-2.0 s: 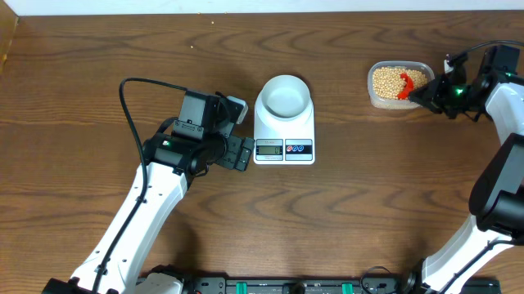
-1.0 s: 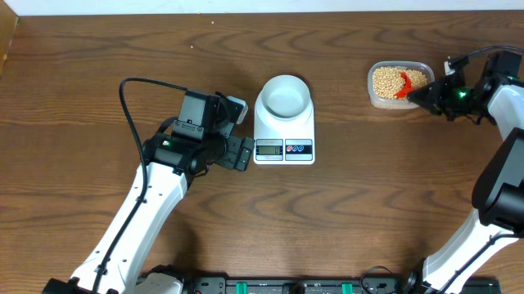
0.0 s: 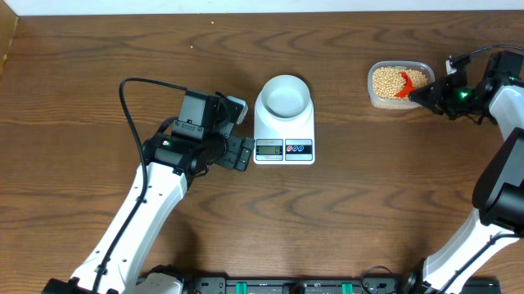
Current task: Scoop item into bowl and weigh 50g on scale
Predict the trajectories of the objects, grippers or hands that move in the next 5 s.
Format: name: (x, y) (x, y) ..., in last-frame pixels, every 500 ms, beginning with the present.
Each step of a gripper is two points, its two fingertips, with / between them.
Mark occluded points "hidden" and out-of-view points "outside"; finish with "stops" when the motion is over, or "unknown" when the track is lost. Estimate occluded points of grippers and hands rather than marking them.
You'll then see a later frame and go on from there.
red measuring scoop: (404, 85) (410, 83) (417, 81) (418, 72) (402, 60) (361, 54) (321, 60) (298, 73) (292, 84) (291, 84) (295, 81)
robot's right gripper: (411, 95)/(411, 95) (423, 93)/(423, 93) (433, 93)/(433, 93) (432, 86)/(432, 86) (424, 78)/(424, 78) (376, 67)/(376, 67) (339, 72)/(339, 72) (314, 81)/(314, 81) (310, 93)/(310, 93) stops

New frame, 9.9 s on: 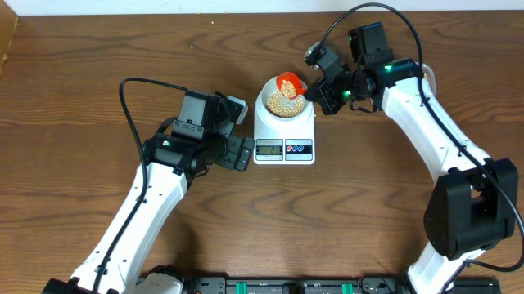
red measuring scoop: (291, 86) (291, 86) (290, 86) (290, 86) (289, 86) (289, 86) (290, 85) (289, 83) (289, 81) (293, 74) (351, 60)
robot's right gripper: (306, 95)/(306, 95) (306, 95)/(306, 95) (306, 95)/(306, 95) (306, 94)/(306, 94) (306, 94)/(306, 94) (307, 94)/(307, 94) (307, 94)/(307, 94) (309, 94)/(309, 94) (307, 89)/(307, 89) (302, 91)/(302, 91) (369, 63)/(369, 63)

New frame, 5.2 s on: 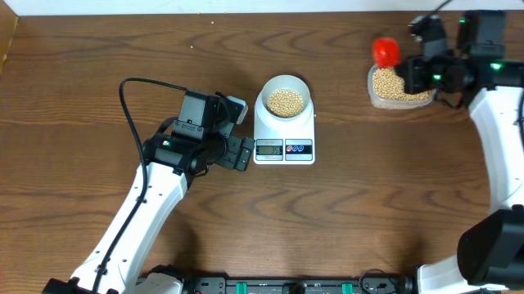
red measuring scoop: (387, 54) (402, 69) (417, 83) (408, 83) (410, 82) (411, 77) (408, 68) (380, 62) (333, 67) (304, 79) (299, 84)
robot's right gripper: (398, 69)/(398, 69) (434, 83)/(434, 83) (423, 93)/(423, 93) (405, 94)/(405, 94) (419, 93)/(419, 93) (426, 88)/(426, 88) (421, 80)/(421, 80) (396, 75)/(396, 75) (346, 79)/(346, 79) (317, 90)/(317, 90) (313, 94)/(313, 94)

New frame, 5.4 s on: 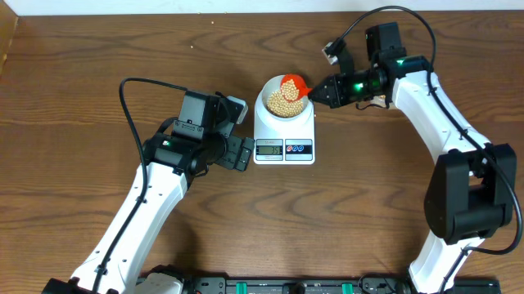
robot's right gripper: (309, 96)/(309, 96) (310, 91)/(310, 91) (307, 95)/(307, 95) (307, 95)/(307, 95) (307, 96)/(307, 96) (304, 97)/(304, 97) (303, 97)/(303, 97) (312, 91)/(312, 91) (317, 89)/(317, 89) (305, 97)/(305, 97) (308, 96)/(308, 96)

